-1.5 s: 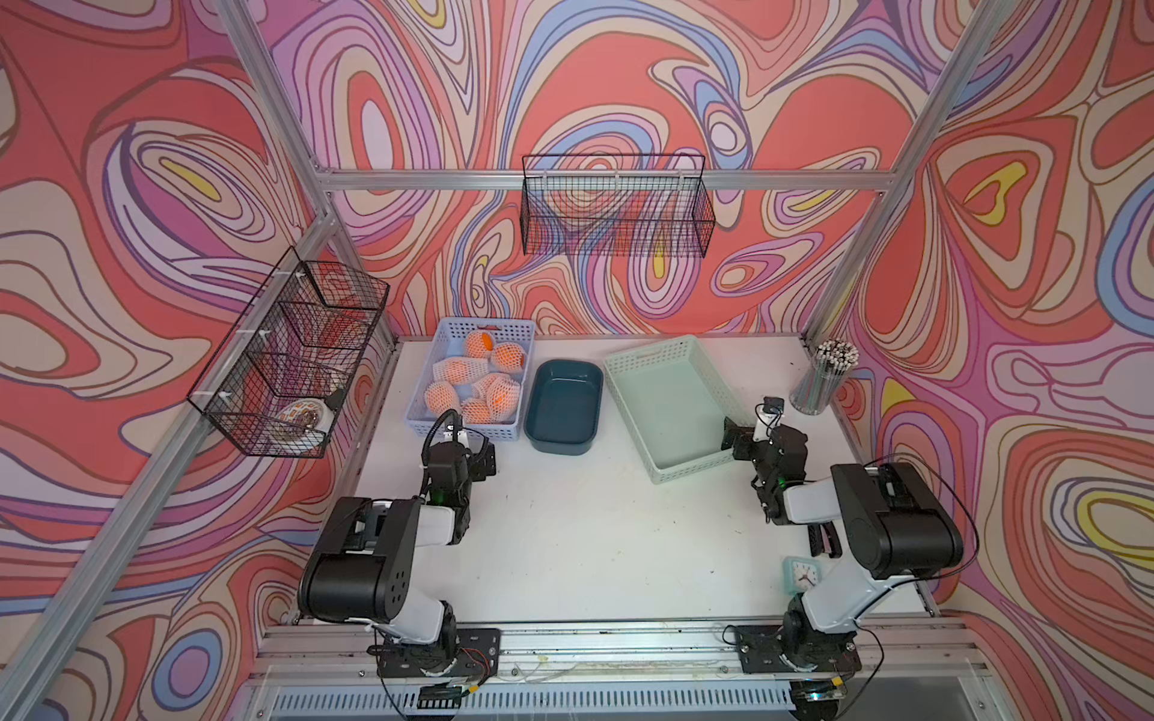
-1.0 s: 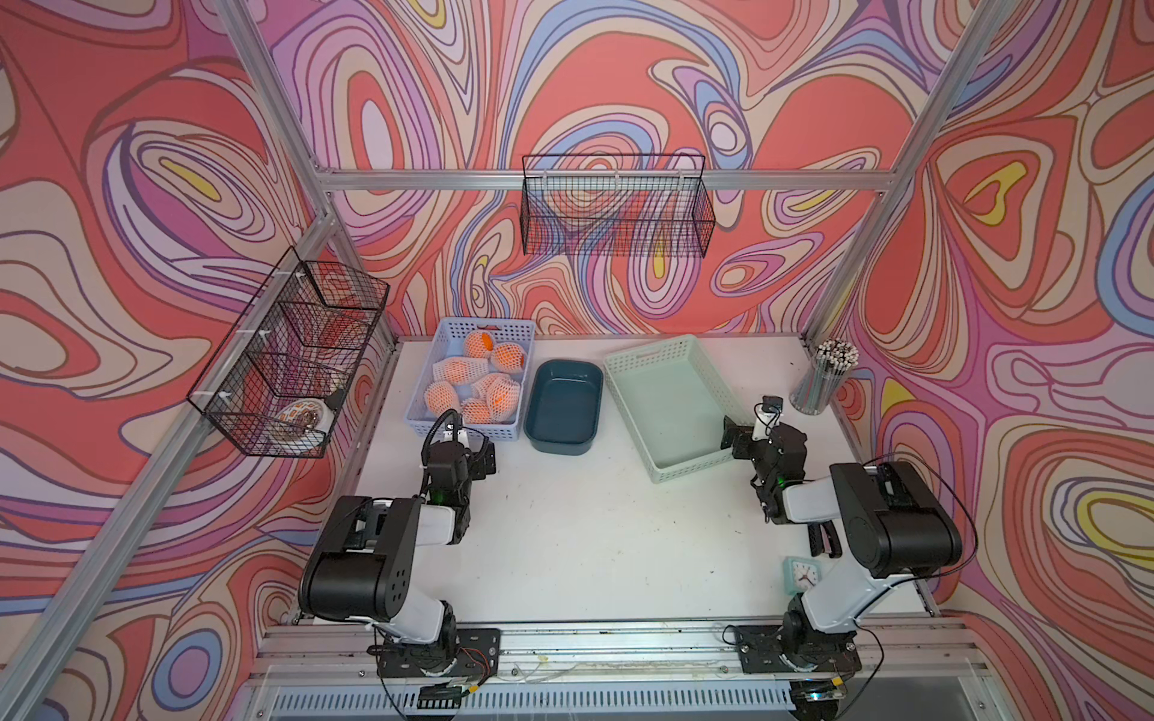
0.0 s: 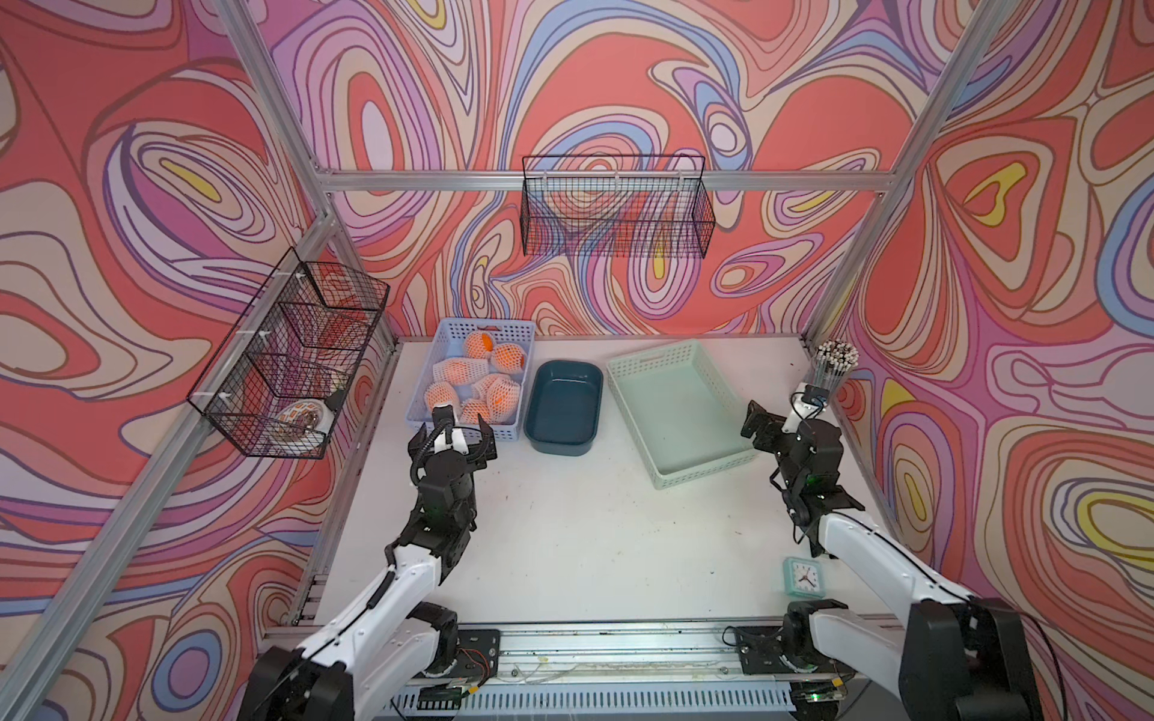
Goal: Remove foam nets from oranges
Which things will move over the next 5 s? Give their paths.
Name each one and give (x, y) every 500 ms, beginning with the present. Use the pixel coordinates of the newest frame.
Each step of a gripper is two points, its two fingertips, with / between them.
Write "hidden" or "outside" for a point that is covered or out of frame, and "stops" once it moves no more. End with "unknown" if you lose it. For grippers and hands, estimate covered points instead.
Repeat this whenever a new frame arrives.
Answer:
robot's left gripper: (427, 423)/(478, 415) (430, 364)/(487, 357) (455, 384)/(503, 386) (476, 390)/(517, 394) (479, 393)/(517, 396) (482, 396)/(516, 398) (485, 398)/(515, 399) (489, 399)/(511, 400) (476, 385)/(500, 385) (471, 387)/(504, 387) (477, 397)/(513, 396)
robot's right gripper: (751, 402)/(795, 414) (714, 386)/(753, 393) (664, 417)/(704, 416) (669, 428)/(710, 426) (674, 440)/(716, 438) stops

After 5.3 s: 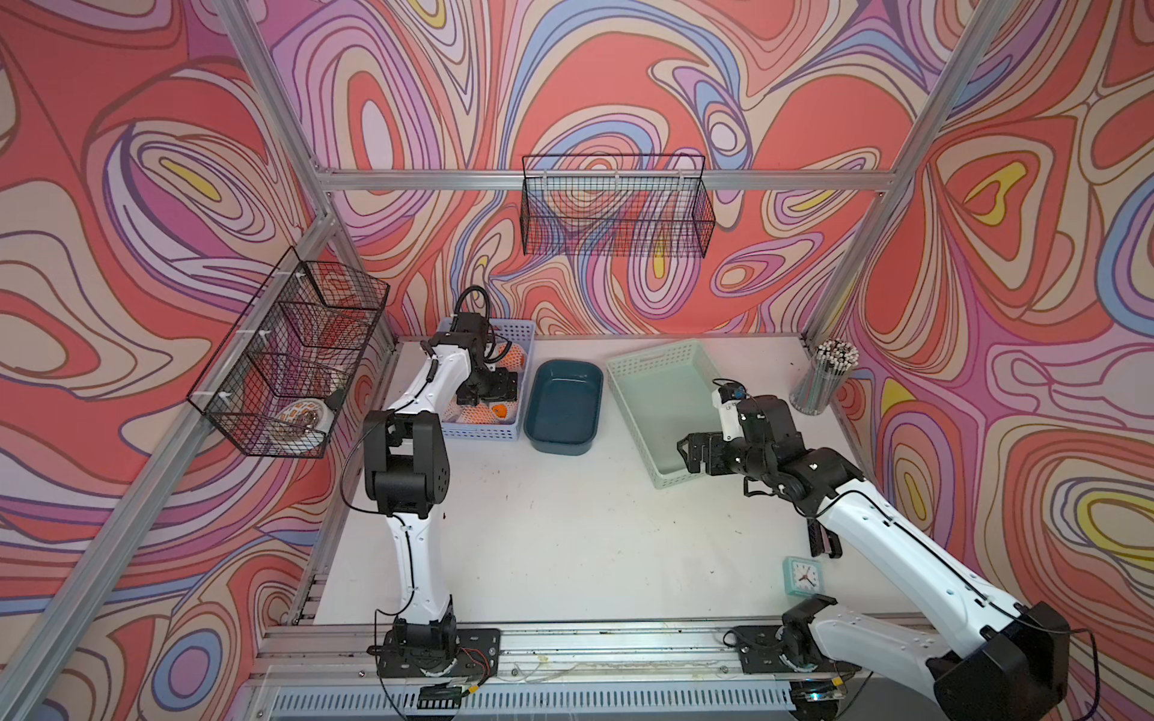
orange: (501, 404) (501, 404) (501, 404) (500, 405) (499, 395) (496, 368) (525, 433) (561, 521) (572, 532) (575, 538) (574, 542)
white foam net: (501, 402) (501, 402) (501, 402) (500, 403) (499, 393) (496, 367) (525, 433) (561, 521) (572, 532) (575, 538) (574, 542)
robot's left gripper: (481, 400)/(516, 398) (485, 402)/(519, 398) (489, 403)/(521, 398) (494, 404)/(516, 402) (488, 398)/(508, 396) (477, 364)/(499, 362) (526, 431)/(550, 433) (539, 525)/(562, 528) (549, 526)/(581, 528) (533, 519)/(574, 520) (537, 521)/(569, 518)
robot's right gripper: (679, 446)/(722, 443) (679, 449)/(722, 446) (679, 450)/(721, 446) (678, 450)/(721, 446) (678, 449)/(721, 446) (677, 448)/(719, 445) (669, 450)/(707, 449) (646, 486)/(682, 485) (615, 507)/(653, 506) (600, 512)/(637, 511) (576, 524)/(608, 526)

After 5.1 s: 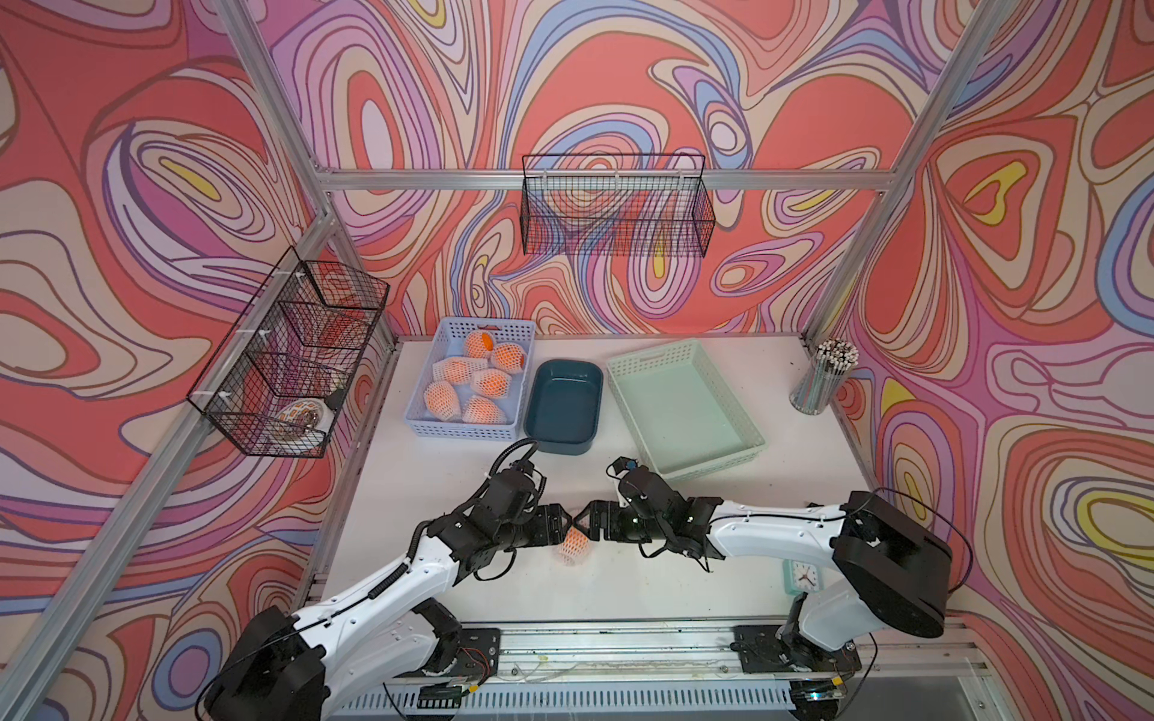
robot's left gripper: (540, 524)/(571, 521) (547, 522)/(572, 520) (541, 519)/(565, 516) (536, 516)/(561, 512) (533, 514)/(560, 509) (544, 511)/(569, 507) (550, 517)/(577, 512) (556, 519)/(582, 515) (564, 522)/(582, 520) (577, 526)/(579, 526) (588, 522)/(589, 522)
robot's right gripper: (574, 523)/(606, 526) (570, 519)/(593, 523) (566, 515)/(574, 516) (565, 513)/(566, 513) (567, 504)/(568, 503) (568, 524)/(569, 523) (570, 539)/(573, 536) (572, 542)/(574, 538) (569, 546)/(574, 540) (570, 549)/(581, 534) (585, 551)/(609, 524)

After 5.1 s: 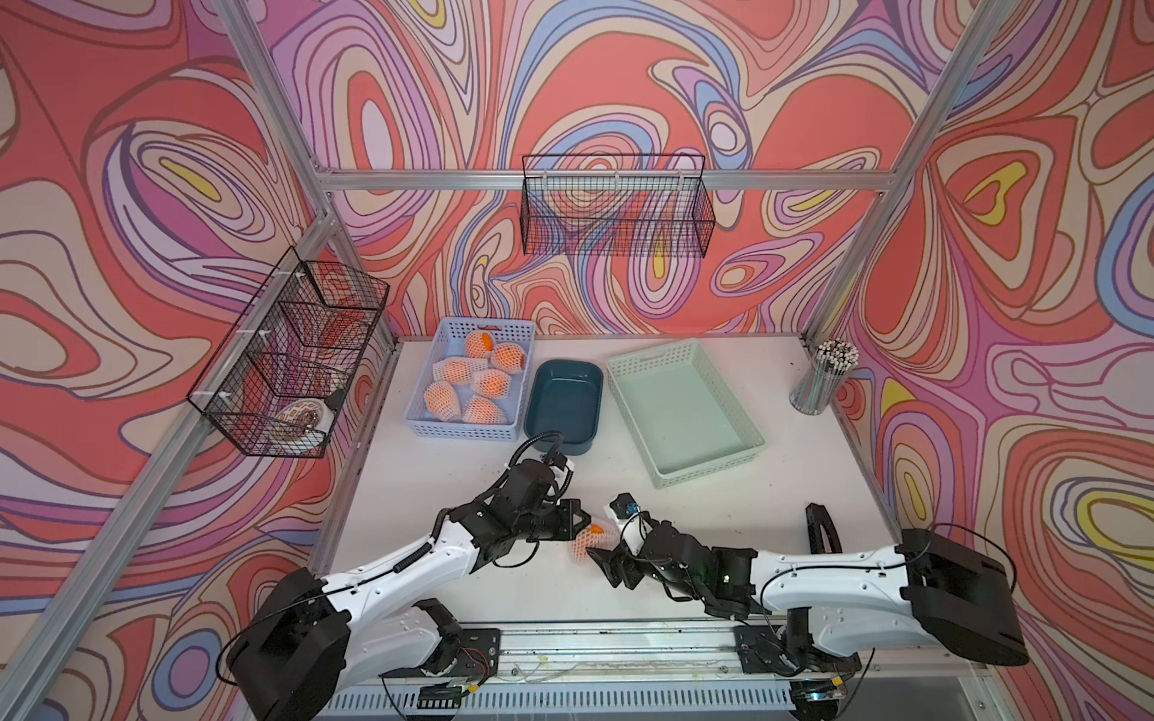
orange: (590, 541) (586, 543) (587, 540) (583, 535) (578, 531) (574, 526) (573, 519) (580, 518) (585, 516) stops
white foam net: (588, 543) (586, 544) (584, 541) (582, 535) (578, 531) (574, 526) (573, 518) (580, 514) (584, 504) (591, 488) (587, 442)
robot's left gripper: (589, 520)/(590, 520) (586, 525)/(587, 525) (586, 525)/(587, 525) (586, 522)/(587, 522) (553, 523)/(582, 524) (544, 526)/(574, 531) (551, 518)/(580, 526) (564, 517)/(582, 522) (583, 510)/(588, 511) (588, 499)/(591, 499) (576, 455)/(580, 456)
robot's right gripper: (588, 550)/(614, 522) (594, 547)/(622, 524) (583, 552)/(597, 537) (580, 538)/(581, 537) (584, 538)/(585, 536) (587, 530)/(588, 529) (583, 528)/(584, 527) (586, 527)/(587, 526) (585, 513)/(586, 513) (584, 507)/(606, 494) (602, 505)/(632, 488)

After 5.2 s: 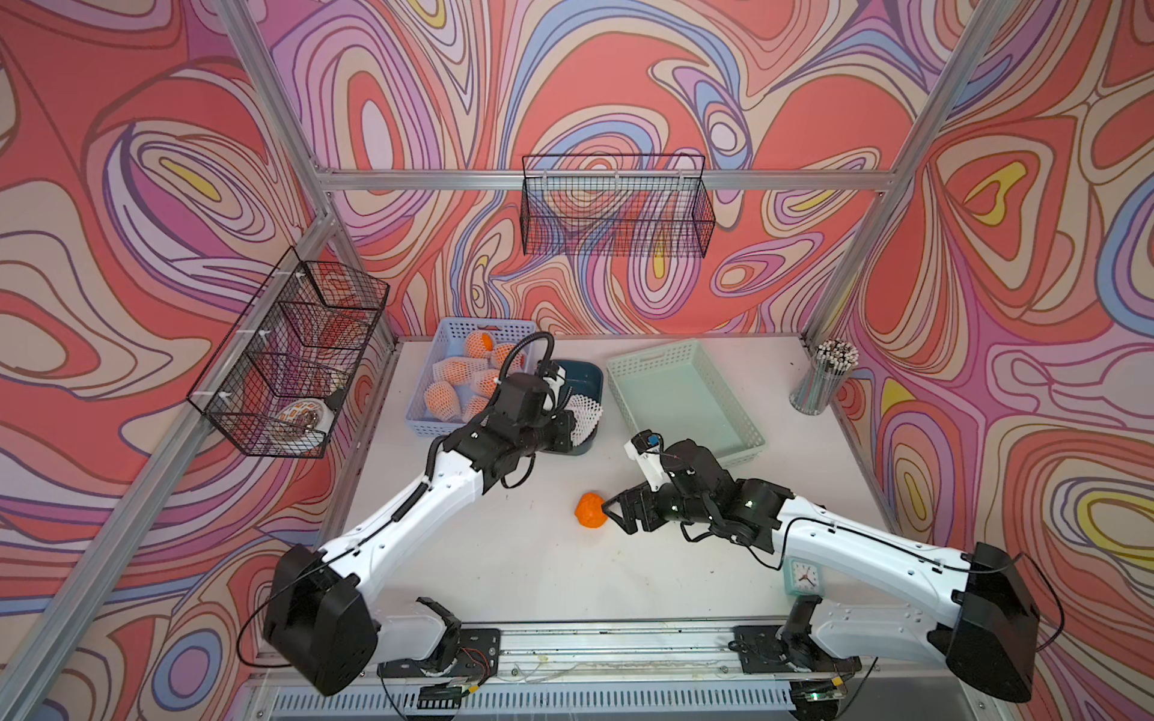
orange: (591, 510) (591, 510) (591, 510) (591, 510) (588, 509) (585, 508) (608, 481) (638, 447) hidden (667, 451) (665, 458)
robot's left gripper: (571, 422)/(575, 422) (565, 400)/(569, 400) (549, 396)/(574, 402) (523, 370)/(562, 375) (471, 416)/(523, 421) (442, 484)/(494, 487) (445, 488)/(497, 489) (463, 473)/(513, 474) (461, 474)/(511, 477) (474, 477)/(522, 477) (475, 474)/(524, 473)
robot's right gripper: (604, 507)/(635, 492) (596, 521)/(630, 507) (591, 531)/(624, 516) (588, 538)/(623, 521) (571, 528)/(608, 511) (571, 519)/(604, 504) (579, 512)/(606, 500) (625, 454)/(654, 446) (650, 437)/(678, 434) (650, 451)/(677, 449) (647, 450)/(681, 448)

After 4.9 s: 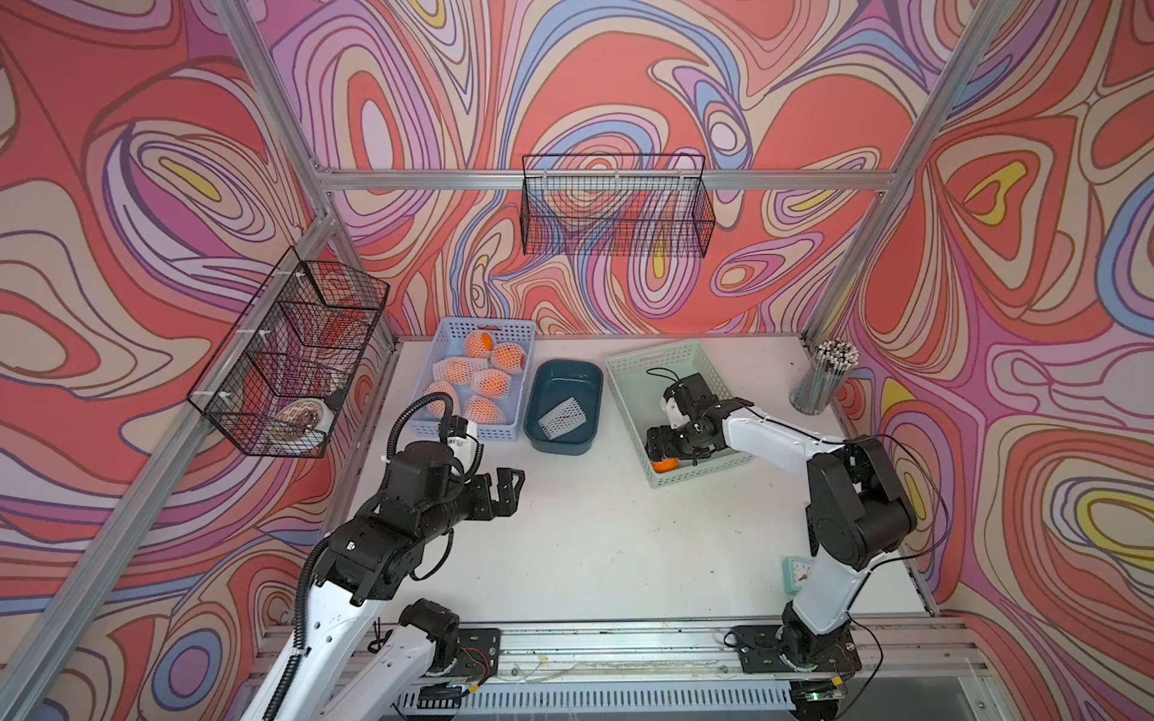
orange in white foam net: (490, 384) (490, 384) hidden hidden hidden hidden hidden (491, 385) (492, 388) (494, 377) (490, 353)
robot's left gripper: (475, 476)/(523, 475) (474, 450)/(524, 446) (459, 422)/(504, 407) (478, 397)/(514, 380) (485, 393)/(517, 373) (485, 386)/(515, 366) (479, 388)/(509, 368) (476, 392)/(502, 373) (480, 391)/(501, 377) (478, 377)/(500, 363) (491, 344)/(519, 336)
robot's right gripper: (647, 453)/(680, 451) (654, 420)/(693, 414) (660, 450)/(695, 442) (658, 467)/(693, 459) stops

